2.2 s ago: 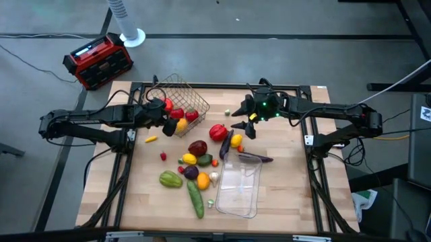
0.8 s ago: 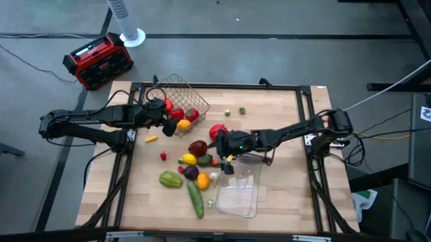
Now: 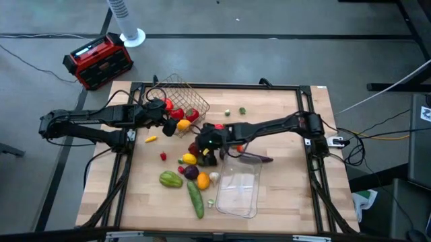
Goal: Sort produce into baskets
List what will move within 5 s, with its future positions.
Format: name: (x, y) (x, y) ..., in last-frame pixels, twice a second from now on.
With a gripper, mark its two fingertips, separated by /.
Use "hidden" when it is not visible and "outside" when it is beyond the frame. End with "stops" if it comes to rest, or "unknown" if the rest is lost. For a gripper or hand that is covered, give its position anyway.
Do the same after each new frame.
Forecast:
dark red mango: (197, 148) (197, 148) (197, 148) (197, 149) (194, 140) (190, 128) (188, 115) (187, 110) (185, 109) (182, 107) (181, 106)
robot's left gripper: (170, 112)/(180, 120) (170, 112)/(180, 120) (170, 112)/(180, 121) (170, 112)/(180, 121) (170, 112)/(180, 121) (169, 111)/(179, 120) (165, 117)/(174, 126) (157, 133)/(167, 138) (149, 134)/(161, 140) (151, 134)/(159, 143) (150, 136)/(156, 145)
robot's right gripper: (198, 156)/(198, 140) (198, 154)/(198, 138) (197, 155)/(197, 140) (198, 155)/(198, 142) (198, 153)/(198, 139) (192, 140)/(192, 125) (189, 116)/(193, 102) (189, 116)/(191, 102) (188, 117)/(191, 101) (193, 115)/(196, 99) (215, 105)/(217, 88)

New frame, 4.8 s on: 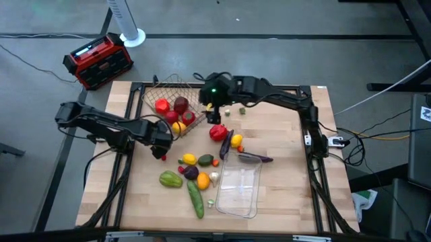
yellow baby corn: hidden hidden hidden hidden hidden hidden (216, 151) (232, 170) (240, 184) stops
robot's left gripper: (151, 135)/(157, 144) (150, 136)/(156, 144) (149, 137)/(154, 143) (151, 139)/(153, 141) (157, 144)/(160, 146) (189, 155)/(190, 157) (220, 152)/(220, 155) (236, 167)/(236, 171) (236, 164)/(236, 173) (232, 158)/(233, 166) (231, 159)/(232, 166)
robot's right gripper: (204, 110)/(206, 93) (226, 104)/(229, 86) (235, 108)/(238, 90) (247, 106)/(251, 88) (252, 112)/(257, 96) (253, 121)/(259, 108) (249, 122)/(255, 109) (247, 119)/(254, 106) (248, 102)/(257, 92) (241, 109)/(250, 101) (239, 112)/(248, 104)

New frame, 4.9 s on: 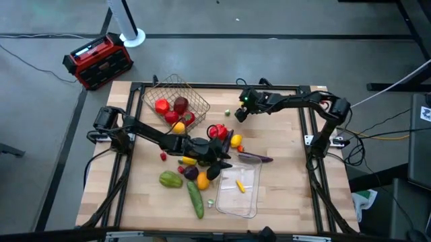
green broccoli floret: hidden hidden hidden hidden hidden (243, 160) (245, 171) (247, 181) stops
robot's left gripper: (231, 159)/(232, 166) (231, 159)/(232, 166) (231, 159)/(232, 166) (231, 159)/(232, 166) (228, 154)/(229, 162) (226, 148)/(226, 157) (219, 155)/(219, 163) (216, 155)/(217, 163) (210, 154)/(211, 163) (206, 150)/(208, 161) (204, 155)/(206, 166)
robot's right gripper: (238, 111)/(248, 104) (239, 113)/(244, 108) (240, 113)/(243, 110) (244, 112)/(246, 109) (240, 142)/(241, 138) (244, 166)/(243, 162) (244, 171)/(243, 166) (245, 175)/(242, 163) stops

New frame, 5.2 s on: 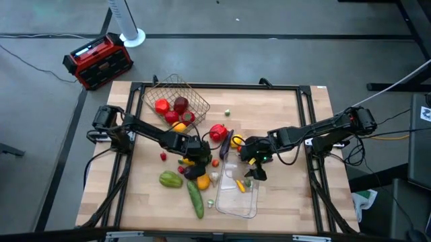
robot's left gripper: (204, 156)/(206, 165) (206, 151)/(207, 159) (193, 116)/(197, 125) (184, 110)/(188, 118) (183, 110)/(187, 118) (184, 112)/(188, 120) (184, 112)/(188, 120) (184, 112)/(188, 120) (187, 112)/(190, 121) (187, 111)/(191, 119) (181, 110)/(185, 119)
robot's right gripper: (245, 176)/(242, 162) (243, 164)/(241, 148) (240, 151)/(240, 135) (241, 140)/(241, 124) (241, 135)/(241, 120) (238, 139)/(237, 124) (239, 142)/(236, 127) stops

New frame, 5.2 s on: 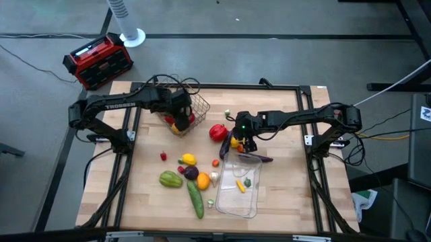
yellow lemon: (236, 141) (236, 141) (236, 141) (236, 141) (236, 141) (236, 141) (236, 141) (236, 141) hidden hidden (215, 120)
small orange-red fruit: (240, 149) (240, 149) (240, 149) (240, 149) (240, 149) (240, 149) (240, 149) hidden hidden hidden (250, 146)
robot's left gripper: (177, 109)/(183, 117) (178, 109)/(184, 115) (181, 112)/(187, 118) (178, 109)/(187, 118) (179, 111)/(188, 120) (181, 117)/(189, 127) (183, 123)/(191, 134) (188, 126)/(195, 138) (188, 127)/(196, 138) (188, 126)/(196, 138) (186, 122)/(193, 135)
robot's right gripper: (239, 142)/(236, 127) (239, 142)/(236, 127) (239, 142)/(236, 127) (239, 142)/(236, 127) (239, 142)/(236, 127) (235, 141)/(233, 126) (235, 142)/(233, 127) (237, 147)/(233, 133) (236, 144)/(234, 134) (237, 142)/(235, 132) (221, 128)/(220, 117)

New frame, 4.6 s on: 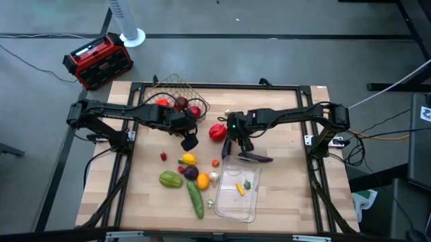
yellow lemon: hidden (215, 120) (194, 104) (192, 110) (191, 117) stops
red strawberry: (163, 156) (163, 156) (163, 156) (163, 156) hidden hidden hidden hidden hidden (228, 166) (229, 166)
robot's left gripper: (188, 126)/(195, 138) (185, 122)/(192, 134) (176, 125)/(183, 138) (165, 134)/(174, 144) (155, 149)/(168, 155) (159, 157)/(170, 159) (160, 158)/(168, 159) (169, 159)/(173, 160) (203, 156)/(204, 158) (230, 169)/(231, 173) (228, 169)/(230, 173)
robot's right gripper: (236, 141)/(234, 131) (215, 124)/(214, 113) (192, 108)/(194, 97) (191, 113)/(192, 102) (190, 115)/(192, 98) (198, 114)/(201, 95) (234, 118)/(235, 99) (259, 131)/(262, 114) (266, 139)/(270, 124) stops

